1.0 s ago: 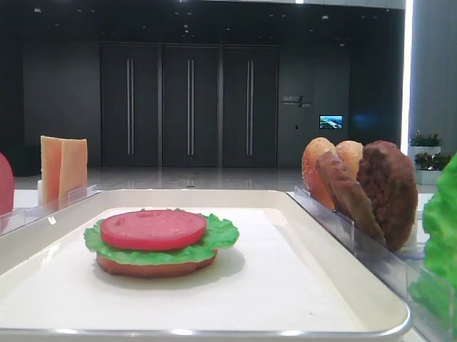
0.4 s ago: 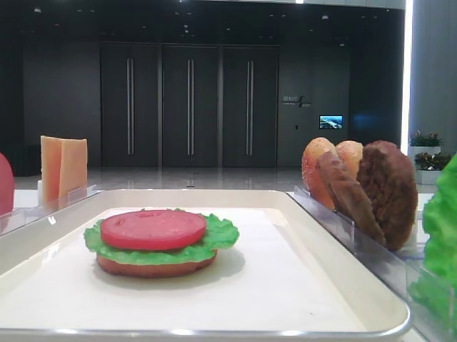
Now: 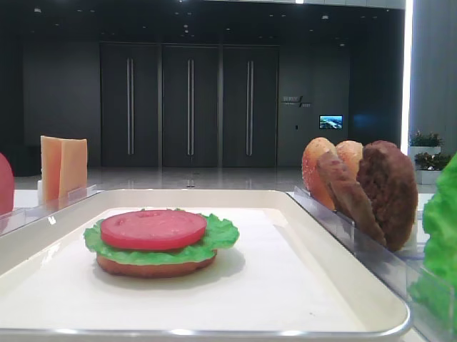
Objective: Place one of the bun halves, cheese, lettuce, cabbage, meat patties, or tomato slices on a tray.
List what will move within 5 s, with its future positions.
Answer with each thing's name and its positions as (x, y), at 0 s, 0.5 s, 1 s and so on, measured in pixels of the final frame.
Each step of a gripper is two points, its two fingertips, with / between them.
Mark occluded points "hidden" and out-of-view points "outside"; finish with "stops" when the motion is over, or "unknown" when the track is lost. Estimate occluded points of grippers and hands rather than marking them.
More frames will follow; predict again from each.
brown meat patty: (351, 200) (351, 200) (351, 200) (351, 200) (351, 200) (351, 200) (357, 199) (327, 145) (139, 82) (96, 124) (121, 167)
robot's right gripper: outside outside outside (427, 54)/outside (292, 93)/(333, 92) (293, 146)/(335, 142) (324, 179)/(343, 176) (313, 111)/(325, 110) (134, 53)/(147, 62) (115, 113)/(127, 122) (135, 136)/(147, 144)

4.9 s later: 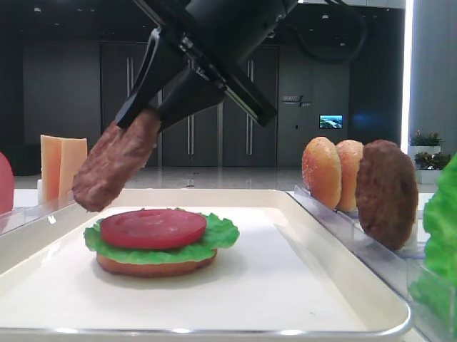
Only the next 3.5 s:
brown meat patty: (116, 160) (137, 188) (146, 201) (156, 217) stops
robot's right gripper: (129, 125)/(141, 134) (152, 153)/(163, 160) (161, 148)/(196, 167) (292, 85)/(326, 87) outside outside stops

